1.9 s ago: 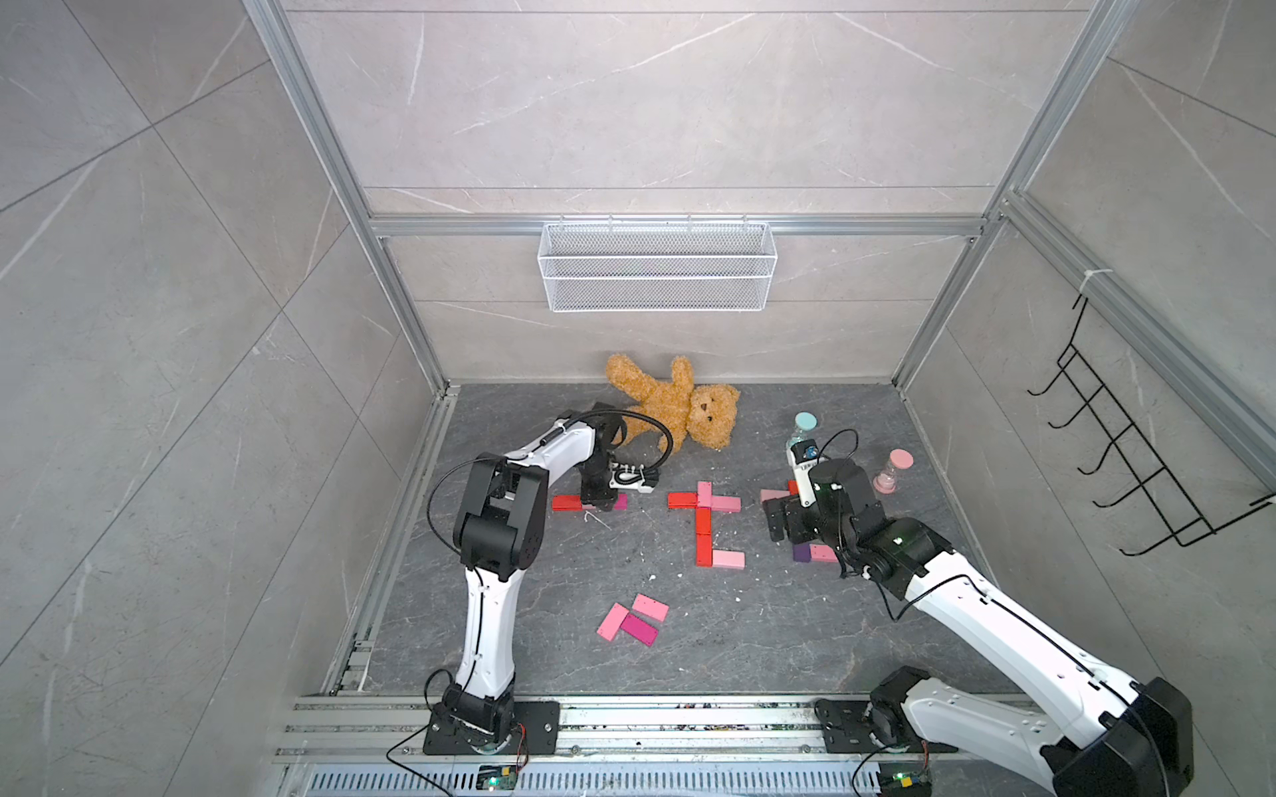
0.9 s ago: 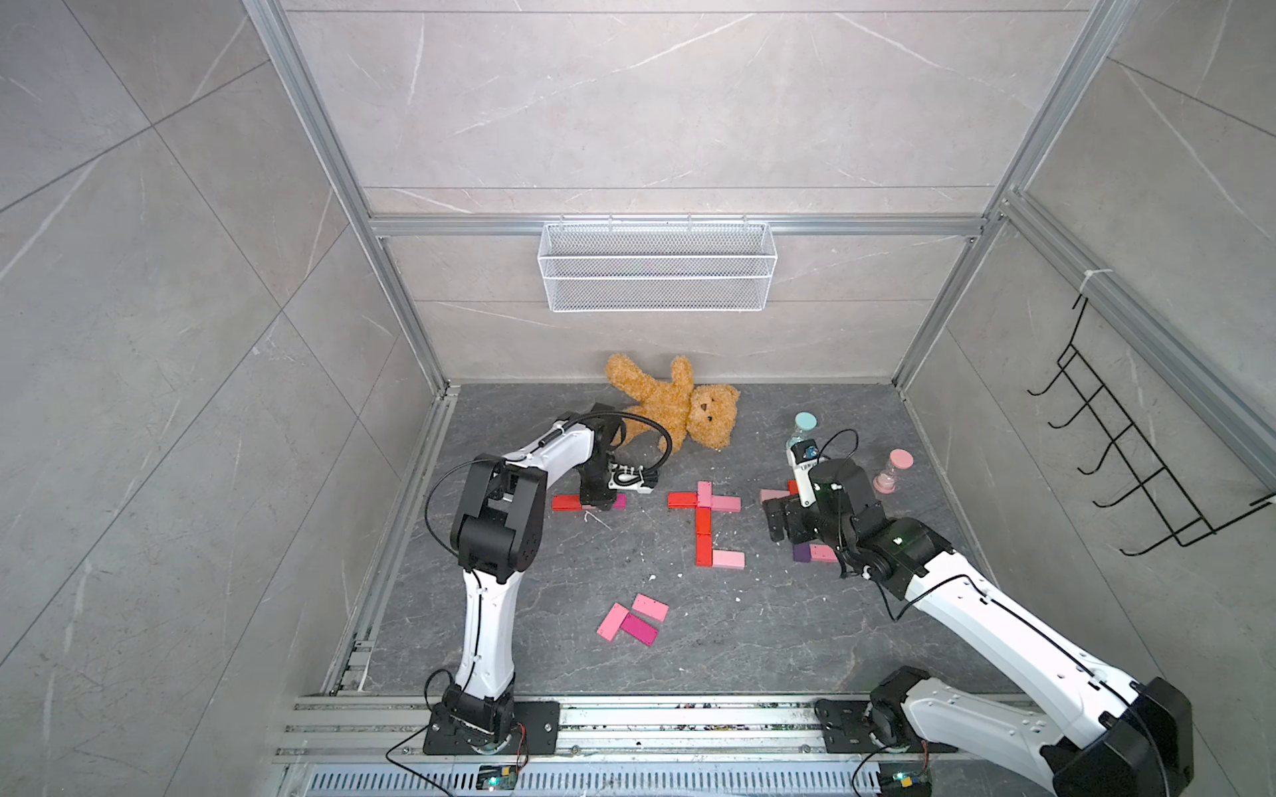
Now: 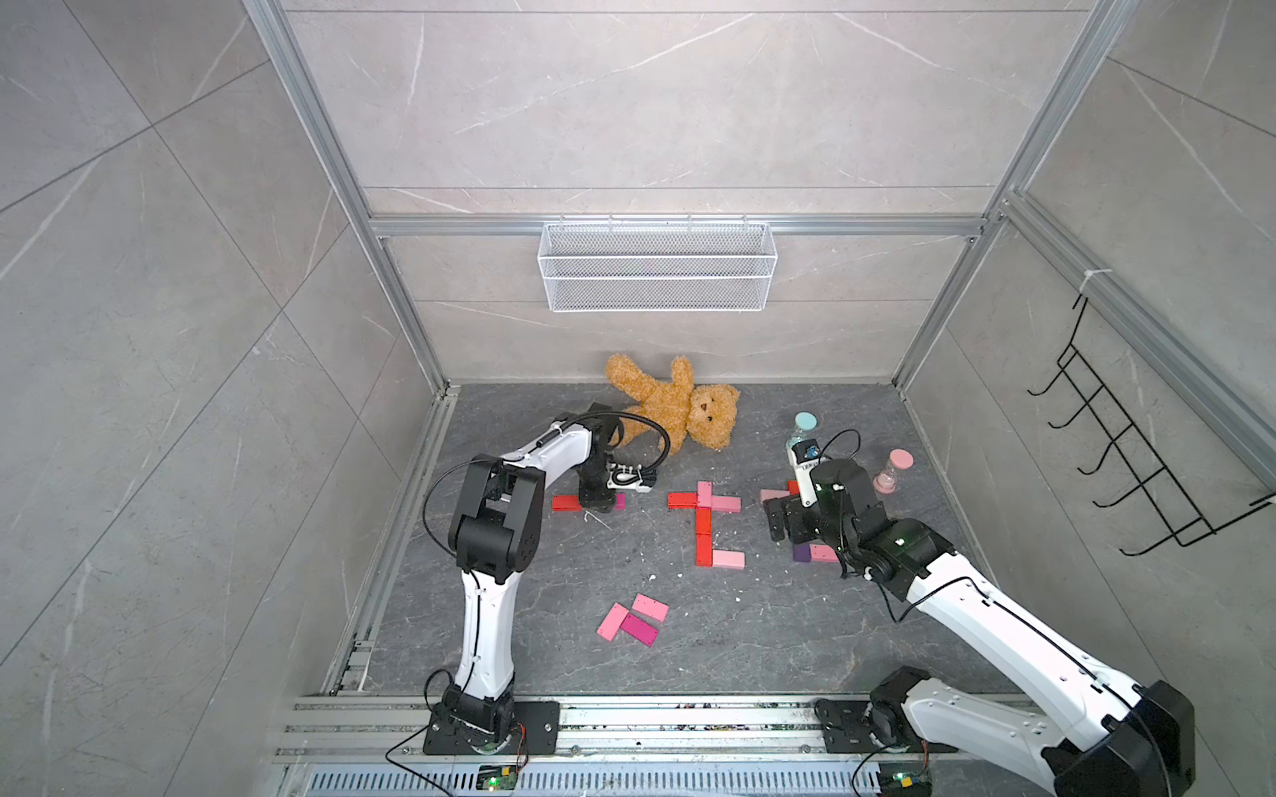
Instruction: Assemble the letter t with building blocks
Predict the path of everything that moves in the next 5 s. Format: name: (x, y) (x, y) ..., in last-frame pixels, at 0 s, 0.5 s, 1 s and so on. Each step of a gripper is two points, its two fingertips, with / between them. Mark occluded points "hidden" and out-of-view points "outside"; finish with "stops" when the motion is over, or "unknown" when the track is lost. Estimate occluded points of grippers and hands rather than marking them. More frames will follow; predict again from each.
robot's left gripper: (609, 492)/(608, 512) (612, 485)/(612, 519) (612, 445)/(623, 487) (584, 428)/(614, 458) (556, 497)/(597, 505) (576, 597)/(615, 602) (593, 619)/(622, 625) (600, 623)/(620, 629) stops

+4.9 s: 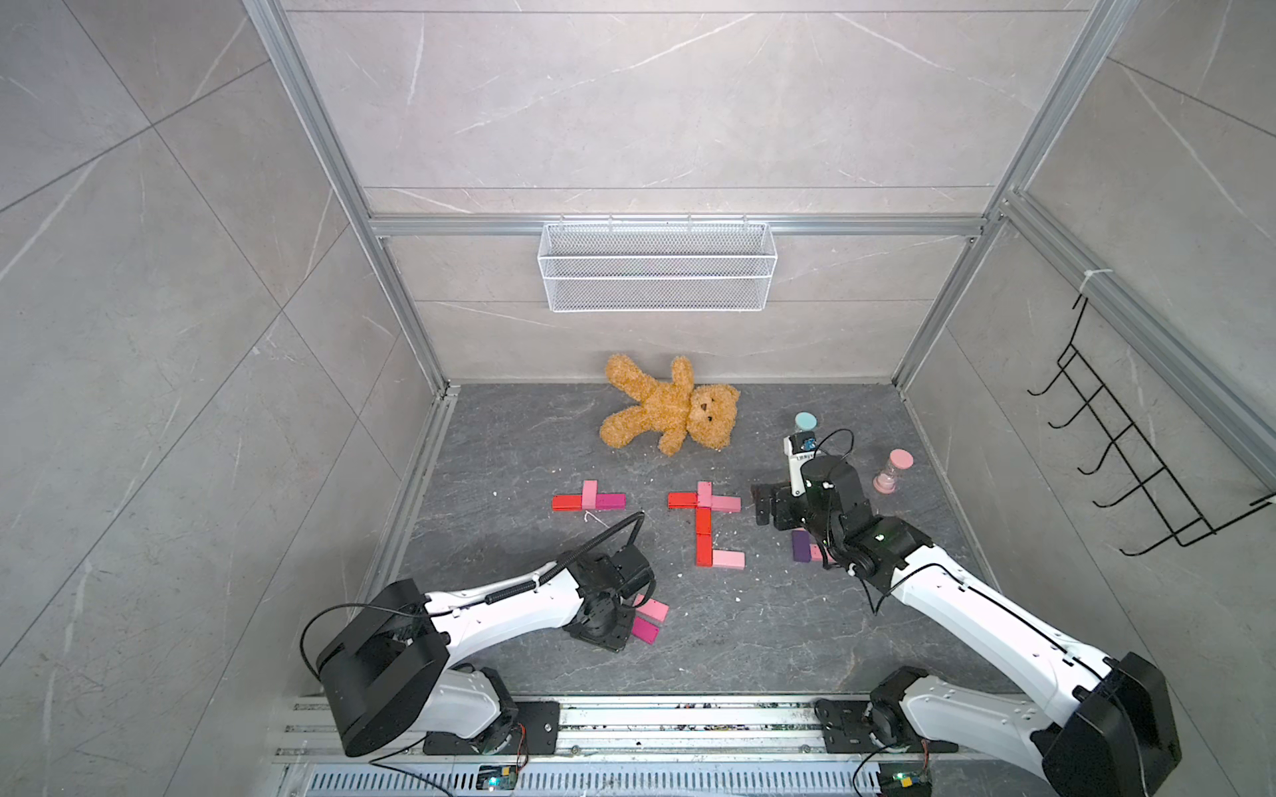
robot's left gripper: (596, 632)/(617, 639) (605, 626)/(621, 632) (607, 585)/(621, 590) (592, 536)/(601, 546) (590, 536)/(596, 548) (587, 530)/(591, 541) (578, 520)/(585, 530) (569, 521)/(583, 522) (571, 542)/(585, 541) stops

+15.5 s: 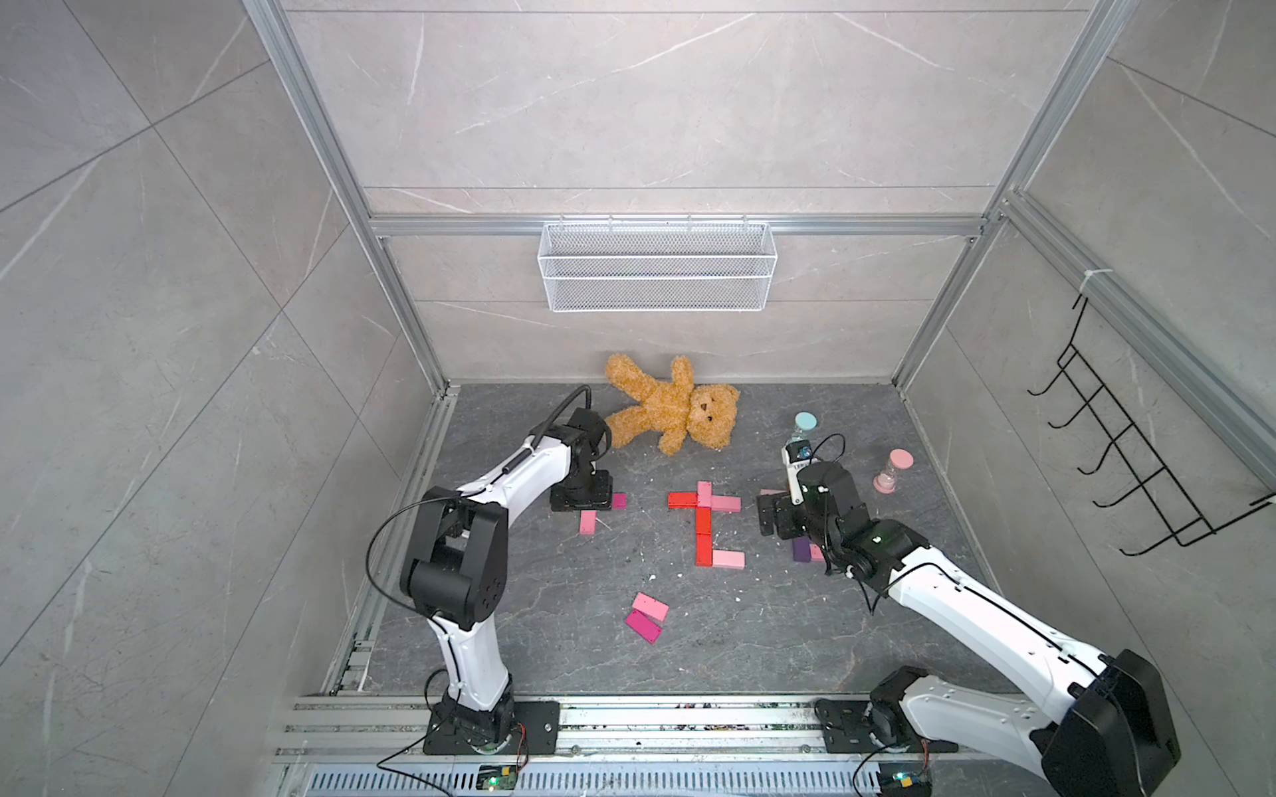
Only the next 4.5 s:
magenta block: (642, 628) (642, 628) (642, 628) hidden hidden hidden (668, 630) hidden (668, 634) (668, 634)
robot's left gripper: (575, 509)/(607, 508) (600, 554)/(633, 558) (610, 635)/(645, 627) (634, 637)/(667, 625) (646, 632)/(681, 619) (652, 629)/(686, 616) (644, 638)/(679, 628) (644, 648)/(681, 639) (649, 650)/(685, 636) (658, 643)/(691, 631)

